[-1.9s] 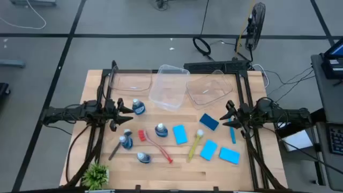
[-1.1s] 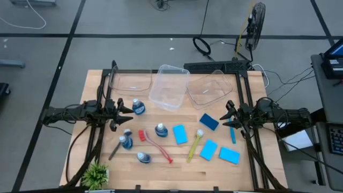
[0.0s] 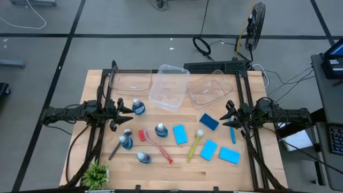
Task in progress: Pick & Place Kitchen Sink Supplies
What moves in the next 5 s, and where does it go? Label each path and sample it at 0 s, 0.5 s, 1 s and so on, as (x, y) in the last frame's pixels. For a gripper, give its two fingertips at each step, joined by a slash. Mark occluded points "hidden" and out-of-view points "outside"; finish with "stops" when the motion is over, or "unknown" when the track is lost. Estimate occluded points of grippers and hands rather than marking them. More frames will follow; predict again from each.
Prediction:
robot's left gripper: (134, 112)/(133, 118) (134, 112)/(133, 118) (134, 112)/(133, 118) (133, 110)/(132, 116) (130, 103)/(129, 108) (140, 98)/(142, 104) (144, 97)/(147, 103) (128, 95)/(135, 104) (126, 90)/(134, 101) (128, 93)/(137, 102) (129, 93)/(138, 102)

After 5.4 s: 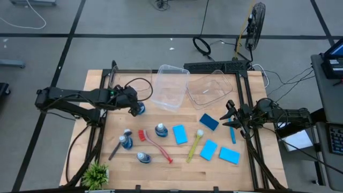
blue dish soap bottle: (138, 107) (138, 107) (138, 107) (138, 106) (138, 105) (139, 105) (140, 107) (142, 109) (143, 107) (151, 102) (166, 101)
robot's left gripper: (132, 94)/(140, 103) (132, 95)/(140, 103) (132, 95)/(139, 102) (134, 97)/(138, 101) (135, 98)/(138, 102) (136, 100)/(137, 102) (136, 102)/(138, 104) (138, 102)/(139, 104) (138, 97)/(140, 99) (144, 91)/(146, 93) (160, 90)/(162, 93)
robot's right gripper: (223, 124)/(220, 120) (223, 124)/(220, 120) (223, 124)/(220, 120) (223, 124)/(220, 120) (223, 124)/(220, 120) (223, 124)/(220, 120) (223, 124)/(220, 120) (227, 121)/(224, 117) (226, 108)/(225, 104) (218, 108)/(217, 104) (211, 107)/(210, 103)

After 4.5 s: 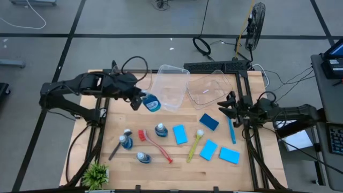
blue dish soap bottle: (151, 102) (166, 101) (176, 102) (178, 102) (180, 102) (181, 102) (183, 104) stops
robot's left gripper: (144, 91)/(146, 93) (160, 90)/(162, 93) (171, 91)/(172, 93) (175, 91)/(177, 93) (175, 91)/(177, 94) (175, 91)/(177, 94) (178, 93)/(180, 96) stops
robot's right gripper: (218, 108)/(217, 104) (211, 107)/(210, 103) (204, 107)/(203, 100) (194, 102)/(194, 90) (187, 103)/(185, 90) (183, 103)/(181, 91) (179, 104)/(177, 92) (178, 104)/(177, 93) (178, 102)/(177, 95) stops

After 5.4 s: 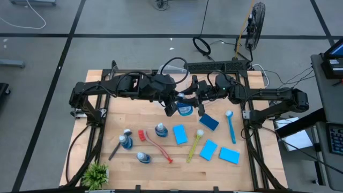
blue dish soap bottle: (184, 105) (184, 105) (186, 102) (195, 93) (211, 81) (217, 77) (216, 76) (216, 76) (217, 78) (219, 79) (220, 82)
robot's left gripper: (180, 92)/(182, 95) (181, 88)/(183, 92) (179, 88)/(181, 90) (164, 80)/(166, 83) (157, 78)/(159, 81) (147, 76)/(149, 79) (142, 77)/(144, 79) (139, 86)/(141, 88) (134, 89)/(135, 91) (130, 92)/(132, 94) (129, 93)/(130, 94)
robot's right gripper: (178, 102)/(177, 97) (178, 103)/(177, 99) (179, 99)/(178, 94) (190, 88)/(190, 83) (206, 77)/(208, 72) (216, 66)/(219, 62) (212, 68)/(216, 64) (212, 69)/(215, 66) (213, 69)/(217, 67) (218, 72)/(221, 70) (218, 74)/(222, 72)

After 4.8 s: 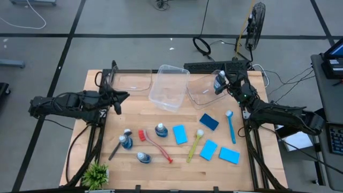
blue dish soap bottle: (220, 81) (219, 82) (219, 84) (219, 85) (220, 88) stops
robot's left gripper: (129, 92)/(130, 94) (129, 93)/(130, 95) (129, 93)/(130, 95) (129, 93)/(130, 95) (129, 93)/(130, 94) (129, 93)/(130, 95) (129, 93)/(130, 95) (130, 95)/(131, 96) (132, 94)/(132, 96) (138, 99)/(139, 101) (139, 110)/(140, 113)
robot's right gripper: (218, 73)/(221, 72) (217, 73)/(221, 72) (216, 75)/(220, 73) (215, 75)/(220, 73) (216, 74)/(220, 72) (221, 71)/(225, 68) (213, 91)/(213, 88) (207, 105)/(207, 104) (209, 107)/(209, 105) (214, 106)/(214, 104) (217, 106)/(217, 104)

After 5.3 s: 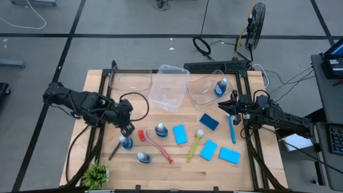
robot's left gripper: (129, 122)/(131, 124) (118, 132)/(120, 133) (118, 139)/(121, 140) (117, 138)/(125, 140) (119, 139)/(126, 141) (116, 141)/(124, 143) (117, 135)/(126, 137) (118, 135)/(127, 137) (119, 136)/(125, 137) (119, 136)/(125, 137) (118, 137)/(122, 139)

